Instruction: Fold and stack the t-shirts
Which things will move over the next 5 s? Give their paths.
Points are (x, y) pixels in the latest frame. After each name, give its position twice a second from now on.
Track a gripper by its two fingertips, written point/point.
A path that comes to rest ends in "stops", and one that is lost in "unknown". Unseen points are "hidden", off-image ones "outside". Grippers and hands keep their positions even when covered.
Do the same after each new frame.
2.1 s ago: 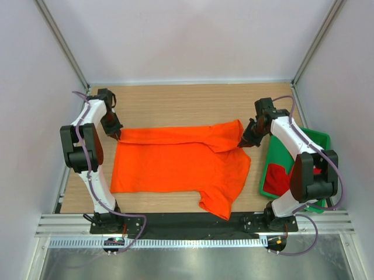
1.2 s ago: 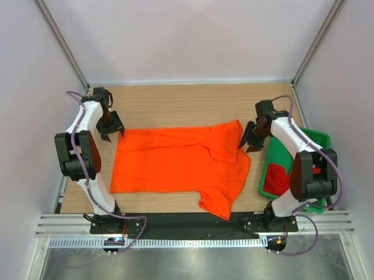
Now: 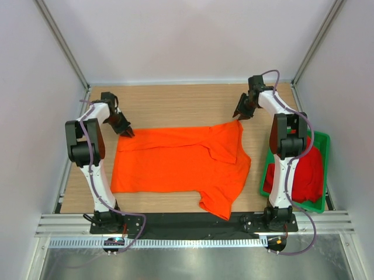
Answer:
robot's left gripper: (132, 136)/(134, 135) (132, 136)/(133, 136) (132, 137)/(132, 136) (129, 135)/(132, 133) (130, 144)/(133, 141) (136, 145)/(140, 142) stops
robot's right gripper: (233, 117)/(238, 119) (233, 121)/(237, 123) (242, 125)/(242, 125) (243, 120)/(245, 121) (246, 124)/(250, 126) (215, 147)/(219, 148) (209, 150)/(215, 150) (215, 149)/(216, 149) (223, 142)/(224, 143) (225, 137)/(228, 138) (227, 158)/(232, 159)

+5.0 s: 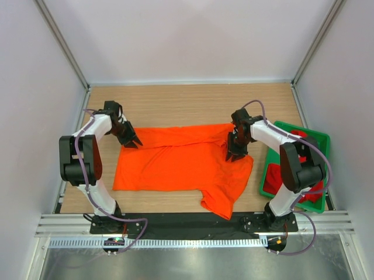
robot's right gripper: (227, 159)/(232, 160) (227, 160)/(231, 161) (236, 158)/(236, 158) (242, 141)/(242, 141) (236, 125)/(237, 125) (219, 126)/(225, 127) (214, 129)/(220, 129) (215, 134)/(221, 134) (217, 143)/(217, 143) (216, 153)/(216, 153) (216, 144)/(221, 146)

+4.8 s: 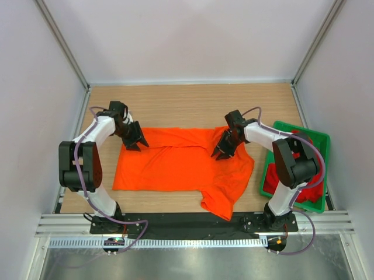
robot's right gripper: (213, 156)/(217, 159) (228, 123)/(233, 125) (226, 130)/(230, 132) (222, 132)/(227, 133) (226, 132)/(230, 133) (225, 133)/(229, 133) (224, 135)/(229, 135) (227, 136)/(230, 137) (228, 135)/(231, 136) stops

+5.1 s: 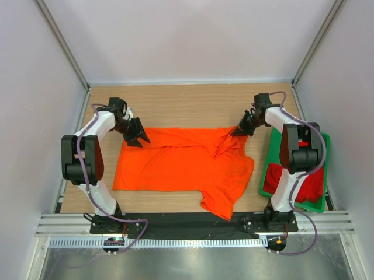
orange t-shirt: (188, 163) (188, 163) (188, 163) (188, 163) (190, 158) (191, 148) stops
robot's left gripper: (143, 146)/(150, 142) (143, 147)/(150, 143) (142, 144)/(149, 140) (137, 137)/(143, 133) (135, 134)/(141, 129) (132, 125)/(140, 117) (146, 128)/(155, 121) (154, 133)/(163, 128) stops
robot's right gripper: (232, 135)/(232, 135) (232, 159)/(232, 159) (238, 145)/(243, 148) (238, 130)/(242, 131) (242, 118)/(245, 120) (242, 109)/(247, 112) (235, 124)/(242, 127) (235, 135)/(240, 138) (234, 139)/(239, 142) (235, 141)/(236, 141) (241, 140)/(241, 140)

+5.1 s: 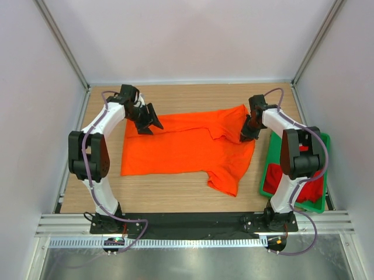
orange t-shirt: (192, 147) (192, 147) (192, 148) (192, 148) (192, 148) (192, 148) (192, 148) (192, 148) (191, 146) (190, 142) (189, 139)
robot's left gripper: (154, 133)/(163, 128) (154, 134)/(163, 128) (153, 134)/(162, 128) (153, 135)/(162, 129) (153, 135)/(162, 129) (153, 136)/(162, 130) (152, 133)/(161, 127) (141, 129)/(150, 123) (138, 132)/(146, 125) (135, 127)/(144, 117) (136, 127)/(146, 118)
robot's right gripper: (241, 140)/(243, 141) (236, 131)/(238, 132) (212, 134)/(215, 135) (211, 137)/(214, 137) (213, 138)/(214, 138) (210, 135)/(210, 135) (211, 133)/(214, 133) (233, 111)/(238, 112) (236, 111)/(240, 113) (234, 104)/(241, 106) (224, 100)/(246, 100)

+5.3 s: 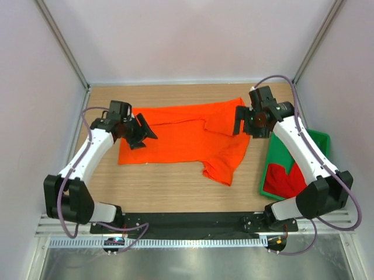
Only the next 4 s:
robot's left gripper: (146, 145)/(156, 137) (185, 178)/(198, 176) (205, 168)/(218, 168) (200, 168)/(210, 168) (205, 169)/(208, 169) (201, 173)/(201, 173) (198, 175)/(198, 175) (194, 171)/(201, 170) (176, 157)/(183, 155)
robot's right gripper: (233, 134)/(252, 137) (234, 171)/(244, 173) (236, 171)/(246, 174) (236, 167)/(245, 170) (233, 163)/(238, 165) (233, 161)/(234, 162) (235, 159)/(237, 159) (236, 152)/(240, 154) (226, 184)/(234, 188)

